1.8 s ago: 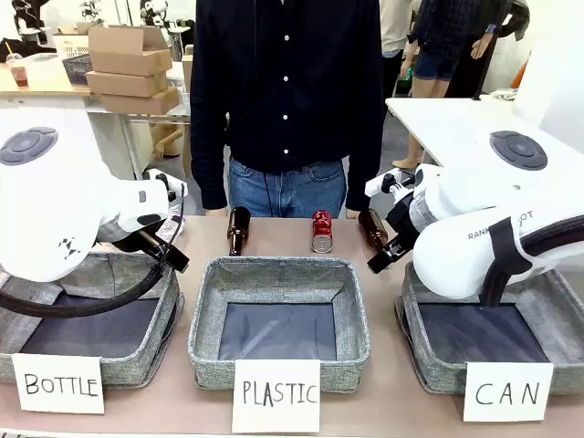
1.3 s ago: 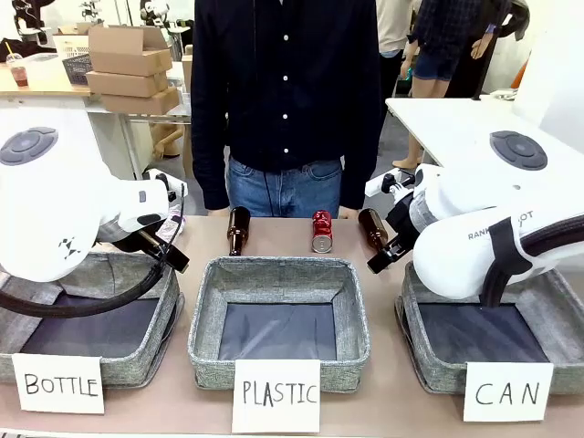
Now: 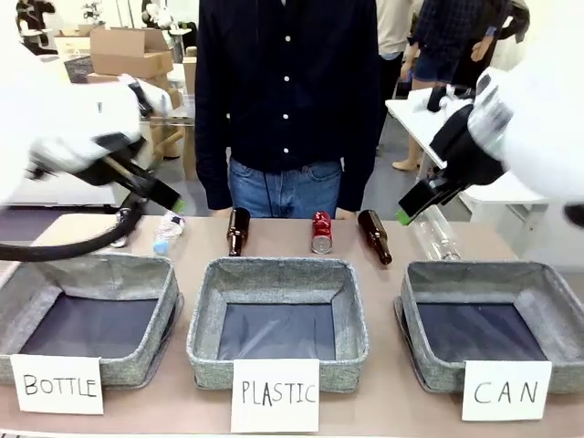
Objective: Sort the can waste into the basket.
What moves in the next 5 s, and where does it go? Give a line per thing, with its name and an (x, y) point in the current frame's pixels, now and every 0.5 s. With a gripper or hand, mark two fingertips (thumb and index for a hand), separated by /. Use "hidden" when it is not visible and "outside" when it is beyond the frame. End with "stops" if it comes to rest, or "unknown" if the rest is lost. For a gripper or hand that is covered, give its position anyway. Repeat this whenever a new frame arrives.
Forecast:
brown glass bottle: (375, 235) (375, 235) (375, 235) (375, 235) (373, 218) (336, 149) (300, 80) (263, 11) (173, 183) (100, 322) (100, 322)
hand on the left: (230, 224)/(223, 236) (230, 224)/(223, 236) (231, 224)/(223, 236) (231, 224)/(224, 236) (229, 224)/(222, 236) (236, 152)/(238, 162) (243, 80)/(254, 87) (250, 7)/(270, 13) (178, 184)/(164, 179) (124, 328)/(81, 313) (163, 286)/(135, 281)
hand on the right: (337, 224)/(344, 236) (338, 224)/(345, 236) (343, 211)/(352, 219) (364, 191)/(385, 200) (358, 214)/(381, 222) (342, 177)/(356, 194) (327, 140)/(330, 166) (312, 103)/(304, 138) (328, 166)/(329, 182) (341, 217)/(349, 219) (334, 217)/(342, 222)
robot's left gripper: (176, 209)/(141, 187) (164, 214)/(134, 187) (125, 158)/(122, 167) (50, 81)/(81, 135) (63, 91)/(84, 143) (63, 95)/(83, 146) (91, 103)/(96, 147) outside outside outside outside
robot's right gripper: (435, 201)/(398, 217) (463, 209)/(424, 224) (505, 219)/(470, 198) (542, 180)/(541, 119) (564, 174)/(560, 116) stops

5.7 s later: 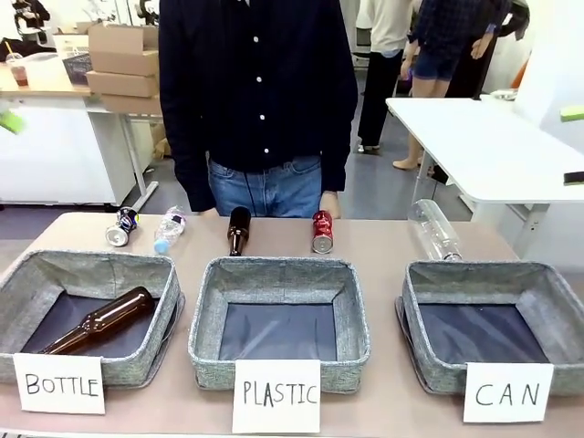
dark blue crushed can: (121, 227) (121, 227) (121, 227) (121, 227) (121, 227) (121, 227) (121, 227) (119, 223) (102, 205) (49, 191) (43, 228)
large clear plastic bottle: (436, 234) (436, 234) (436, 234) (373, 138) (309, 43) (294, 18) (257, 308) (281, 324) stops
hand on the left: (218, 225)/(210, 236) (227, 224)/(219, 236) (234, 223)/(225, 235) (234, 223)/(225, 235) (234, 223)/(225, 235) (230, 220)/(222, 233) (224, 216)/(217, 228) (223, 217)/(215, 229) (222, 223)/(214, 235) (217, 224)/(209, 236) (218, 224)/(210, 236)
hand on the right: (323, 216)/(332, 226) (324, 218)/(333, 227) (347, 185)/(356, 193) (317, 108)/(330, 117) (287, 30)/(304, 42) (278, 7)/(302, 11) (264, 276)/(271, 306) (276, 270)/(292, 302) (311, 190)/(319, 199) (321, 214)/(329, 224) (325, 218)/(333, 227)
robot's left gripper: (11, 123)/outside (61, 172)/(22, 171) (78, 166)/(41, 164) (133, 205)/(100, 206) (137, 222)/(106, 225) (139, 226)/(114, 228) (131, 232)/(124, 232) (132, 231)/(121, 232) (120, 205)/(109, 206) (65, 206)/(59, 204) (52, 235)/(48, 231)

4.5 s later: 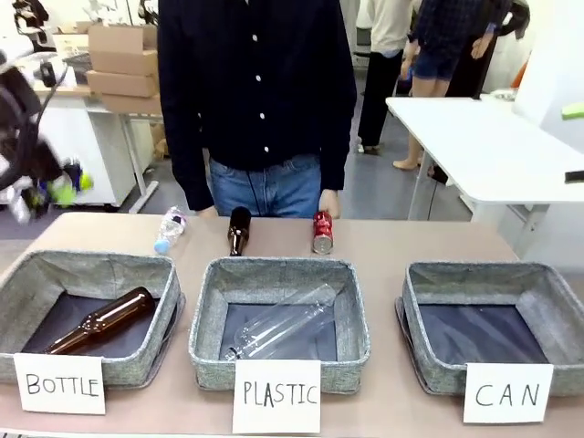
dark blue crushed can: (49, 191) (43, 228) (177, 206) (377, 215) (452, 270) (500, 310) (508, 327) (515, 334) stops
brown glass bottle: (238, 231) (238, 231) (238, 231) (238, 231) hidden hidden (266, 32) (264, 29) (265, 29) (266, 29) (262, 26)
hand on the left: (217, 224)/(209, 236) (218, 224)/(210, 236) (229, 218)/(218, 230) (243, 209)/(228, 221) outside outside (281, 42)/(268, 36) (282, 41)/(268, 33) (280, 42)/(268, 37) (279, 42)/(269, 43) (279, 38)/(265, 33)
hand on the right: (321, 214)/(329, 224) (325, 218)/(333, 227) (321, 219)/(330, 228) outside outside outside (330, 222)/(339, 233) stops
robot's left gripper: (65, 206)/(59, 204) (52, 235)/(48, 231) (191, 211)/(189, 204) (432, 246)/(432, 233) (495, 323)/(496, 308) (509, 322)/(505, 302) (502, 326)/(498, 294) (498, 318)/(494, 284) (401, 285)/(392, 260) (276, 189)/(254, 190) (160, 89)/(136, 126)
robot's right gripper: (564, 176)/(563, 115) (564, 176)/(563, 115) outside outside outside outside outside outside outside outside (504, 170)/(493, 114)

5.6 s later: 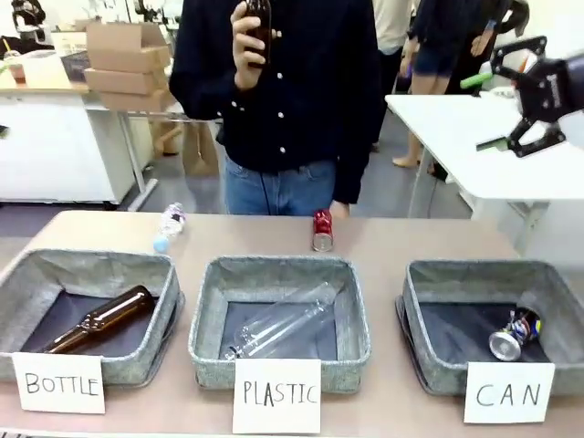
brown glass bottle: (257, 21) (159, 139) (77, 247) (60, 320) stops
small water bottle with blue cap: (169, 229) (169, 229) (169, 229) (169, 229) (169, 229) (169, 229) (169, 229) (170, 229) (198, 177) (266, 47) (260, 5)
hand on the left: (279, 34)/(260, 21) (183, 138)/(151, 137) (102, 238)/(59, 243) (76, 318)/(33, 316) (127, 285)/(96, 287) (179, 251)/(160, 259) (216, 225)/(205, 235) (197, 226)/(174, 229) (206, 173)/(186, 177) (255, 38)/(261, 57) (265, 5)/(255, 2)
hand on the right: (331, 221)/(339, 232) (331, 220)/(339, 231) (332, 219)/(340, 229) (333, 216)/(342, 219) (330, 217)/(339, 222) (327, 218)/(335, 226) (324, 218)/(332, 228) outside outside outside outside
robot's left gripper: (3, 71)/(9, 130) (20, 69)/(20, 127) stops
robot's right gripper: (475, 149)/(462, 92) (477, 150)/(463, 93) (477, 150)/(463, 93) (445, 152)/(420, 110) (377, 226)/(344, 207) (375, 227)/(342, 210) (357, 229)/(324, 220) (334, 241)/(302, 236) (337, 242)/(304, 238) (334, 240)/(310, 238) (330, 241)/(315, 240)

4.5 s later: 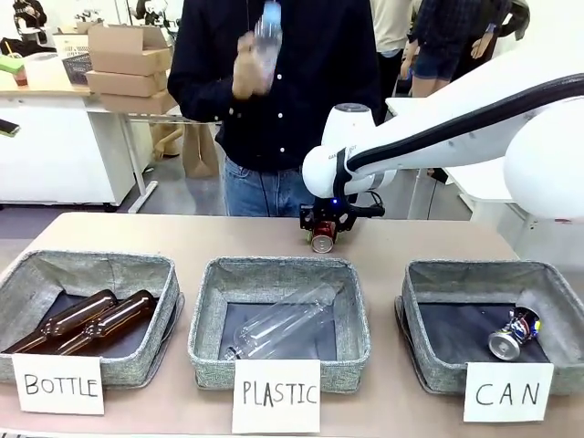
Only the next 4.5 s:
dark blue crushed can: (514, 333) (514, 333) (514, 333) (514, 333) (514, 333) (514, 333) (525, 336) (533, 339) stops
red crushed can: (321, 232) (324, 232) (363, 226) (401, 221) (454, 244) (475, 254) (481, 302) (484, 334) stops
small water bottle with blue cap: (266, 47) (260, 5) (244, 162) (228, 318) (233, 319) stops
hand on the left: (255, 38)/(261, 57) (265, 5)/(255, 2) (260, 154)/(238, 156) (255, 304)/(221, 309) (251, 211)/(237, 217) (232, 202)/(224, 212) (220, 223)/(212, 235) (222, 224)/(214, 236) (226, 224)/(218, 236) (230, 224)/(222, 236)
hand on the right: outside outside outside (333, 220)/(342, 229) (330, 221)/(339, 230) (323, 219)/(332, 228) (320, 218)/(328, 226) (322, 219)/(331, 228) (326, 220)/(334, 230) (330, 221)/(338, 232)
robot's right gripper: (334, 240)/(310, 238) (330, 241)/(315, 240) (333, 233)/(318, 231) (406, 233)/(390, 234) (479, 266)/(464, 266) (479, 267)/(462, 267) (487, 265)/(460, 264) (492, 262)/(459, 260) (464, 199)/(448, 164) (458, 181)/(449, 136)

